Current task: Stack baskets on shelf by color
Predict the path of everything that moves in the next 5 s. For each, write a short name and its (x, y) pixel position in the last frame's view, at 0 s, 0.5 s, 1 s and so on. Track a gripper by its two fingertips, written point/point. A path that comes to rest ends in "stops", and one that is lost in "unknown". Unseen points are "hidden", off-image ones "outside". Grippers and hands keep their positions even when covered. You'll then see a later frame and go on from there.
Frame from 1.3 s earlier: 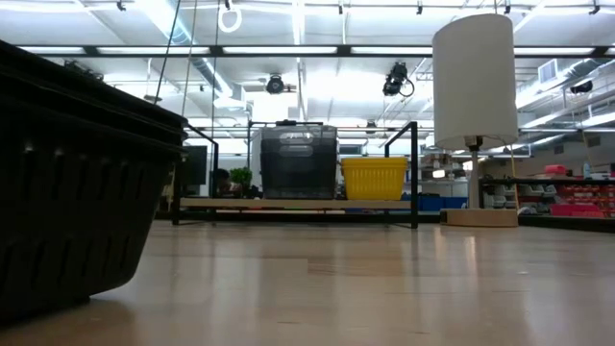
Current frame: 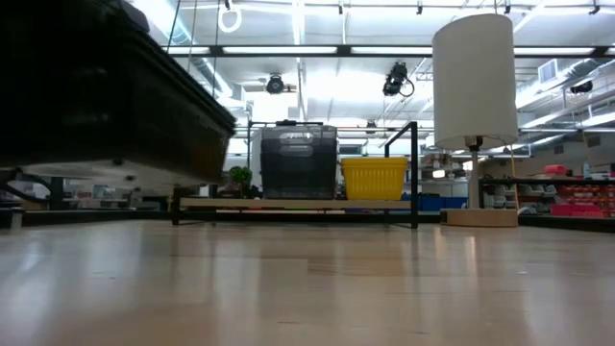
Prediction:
stack of black baskets: (98, 106) (173, 138) (208, 154) (215, 160) (219, 164) (220, 167) (221, 172) (223, 179) stops
robot's left gripper: (49, 127)/(46, 126) (160, 159)/(159, 159) (197, 177)/(197, 177) (207, 177)/(206, 177) (220, 176)/(220, 176) (234, 173)/(233, 173) (223, 177)/(221, 177) (228, 164)/(224, 166) (240, 76)/(235, 69) (198, 56)/(193, 49) (163, 42)/(162, 41)
robot's right gripper: outside outside outside outside outside outside outside outside outside (475, 11)/(474, 11) (470, 23)/(470, 23)

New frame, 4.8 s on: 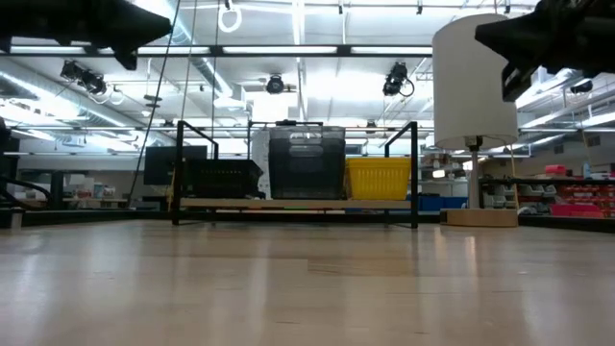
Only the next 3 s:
robot's left gripper: (176, 31)/(174, 25) (159, 63)/(158, 62) (155, 68)/(155, 68) (134, 59)/(130, 52) stops
robot's right gripper: (472, 26)/(472, 26) (472, 26)/(472, 27) (462, 69)/(462, 70) stops

